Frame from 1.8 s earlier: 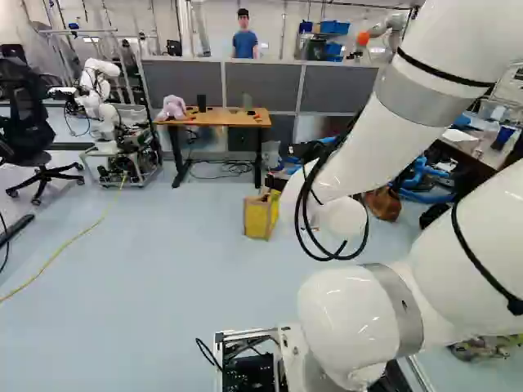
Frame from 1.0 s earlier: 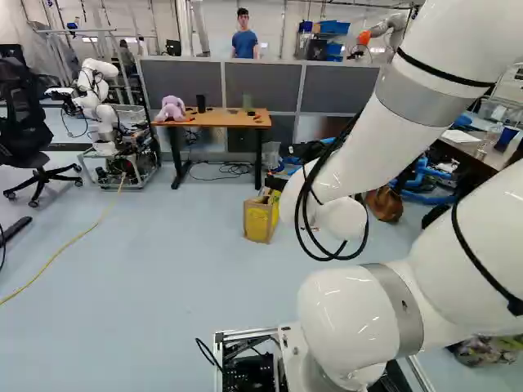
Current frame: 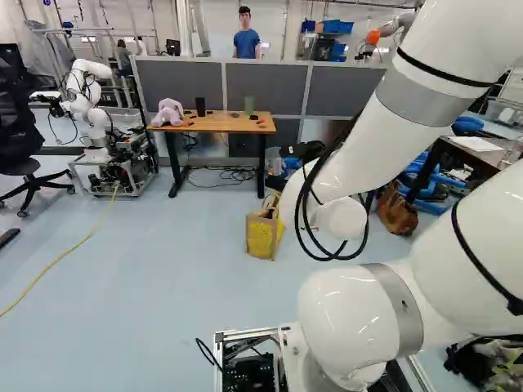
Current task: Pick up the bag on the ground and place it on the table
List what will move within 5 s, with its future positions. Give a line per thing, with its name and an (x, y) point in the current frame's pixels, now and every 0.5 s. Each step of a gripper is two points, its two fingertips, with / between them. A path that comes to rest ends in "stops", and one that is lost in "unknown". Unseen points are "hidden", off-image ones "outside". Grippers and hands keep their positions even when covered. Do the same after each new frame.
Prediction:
tan and yellow tote bag: (266, 230) (268, 239) (271, 248) (273, 257) (276, 264) (278, 268) stops
robot's right gripper: (271, 177)/(307, 176) (271, 177)/(307, 176) (271, 177)/(307, 176) (271, 177)/(307, 176) (271, 177)/(307, 176) (271, 177)/(307, 176) (273, 175)/(307, 176) (275, 174)/(308, 177) (277, 175)/(308, 181) (278, 184)/(307, 192) (278, 191)/(305, 202)

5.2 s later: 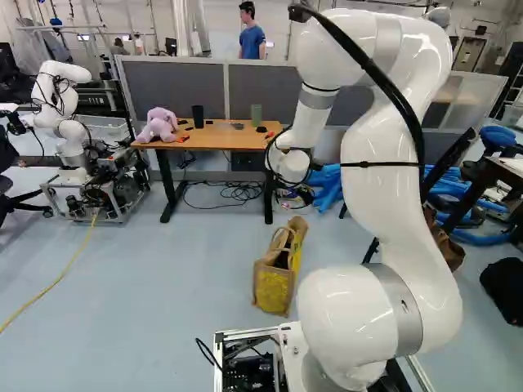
robot's right gripper: (278, 194)/(304, 205) (278, 195)/(302, 207) (277, 200)/(301, 212) (277, 206)/(300, 217) (277, 211)/(299, 222) (277, 216)/(300, 227) (278, 221)/(300, 232) (280, 227)/(301, 238) (279, 231)/(300, 242) (278, 236)/(299, 247) (278, 240)/(298, 251)

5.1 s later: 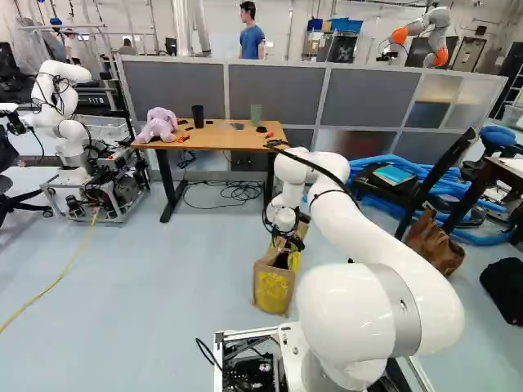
tan and yellow tote bag: (279, 269) (279, 269) (278, 270) (278, 269) (279, 267) (280, 265) (281, 262) (282, 258) (283, 254) (283, 250) (283, 245)
robot's right gripper: (278, 241)/(298, 252) (277, 245)/(297, 256) (277, 248)/(296, 259) (285, 254)/(288, 255) (286, 252)/(288, 253) (287, 248)/(288, 248) (287, 243)/(289, 244) (288, 239)/(290, 240) (289, 235)/(291, 236) (290, 230)/(292, 231) (291, 225)/(292, 226)

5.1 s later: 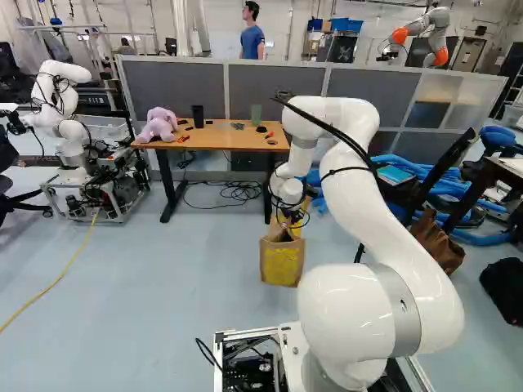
tan and yellow tote bag: (284, 244) (284, 240) (283, 237) (281, 234) (280, 230) (279, 226) (278, 220) (276, 215) (274, 208) (272, 201) (272, 193)
robot's right gripper: (291, 224)/(293, 225) (291, 219)/(293, 220) (289, 216)/(291, 217) (286, 211)/(288, 213) (284, 207)/(286, 208) (281, 202)/(283, 203) (278, 197)/(280, 198) (275, 191)/(277, 192) (272, 184)/(274, 186) (270, 176)/(272, 178) (270, 169)/(272, 171)

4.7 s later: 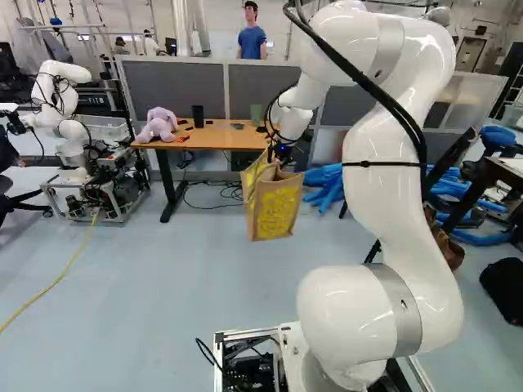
tan and yellow tote bag: (272, 198) (272, 190) (272, 182) (275, 175) (277, 168) (281, 161) (286, 159) (294, 158) (306, 157) (318, 152) (328, 150)
robot's right gripper: (270, 174)/(272, 175) (270, 166)/(272, 168) (269, 160)/(271, 161) (269, 155)/(271, 156) (271, 150)/(273, 151) (275, 145)/(277, 146) (278, 142)/(281, 143) (284, 143)/(286, 143) (292, 141)/(295, 142) (302, 138)/(305, 137) (312, 137)/(315, 137)

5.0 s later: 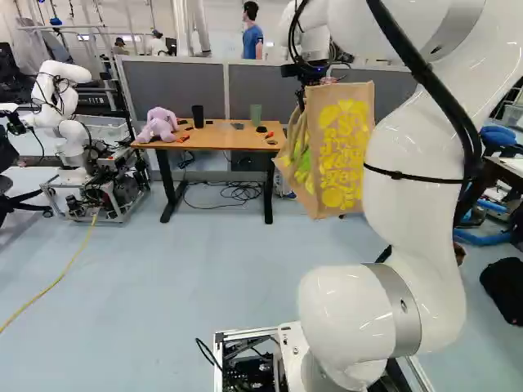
tan and yellow tote bag: (328, 150) (333, 145) (336, 136) stops
robot's right gripper: (312, 137)/(315, 137) (316, 132)/(319, 131) (317, 121)/(320, 121) (317, 117)/(320, 116) stops

